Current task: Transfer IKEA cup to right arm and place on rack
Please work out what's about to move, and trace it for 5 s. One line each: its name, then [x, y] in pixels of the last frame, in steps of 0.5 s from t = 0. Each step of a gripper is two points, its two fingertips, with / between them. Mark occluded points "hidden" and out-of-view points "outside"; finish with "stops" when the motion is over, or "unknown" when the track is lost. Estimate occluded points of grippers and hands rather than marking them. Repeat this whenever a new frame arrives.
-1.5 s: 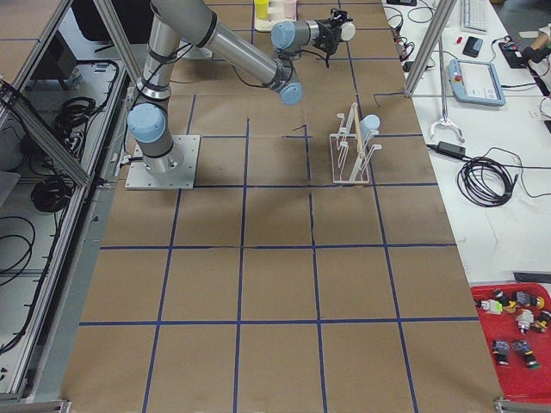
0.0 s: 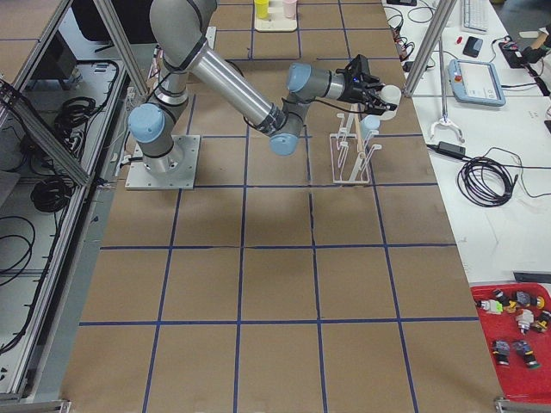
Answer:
white IKEA cup: [388, 102] [386, 119] [383, 136] [380, 145] [377, 149] [375, 154] stops
robot's left gripper: outside/[306, 1] outside outside outside stops
robot's right gripper: [394, 91]/[397, 106] [393, 124]/[396, 139] [390, 132]/[393, 147] [386, 134]/[389, 149] [383, 131]/[387, 151] [385, 127]/[389, 147] [383, 102]/[388, 122] [361, 75]/[366, 95] [324, 55]/[327, 75] [290, 47]/[291, 64] [285, 47]/[285, 64]

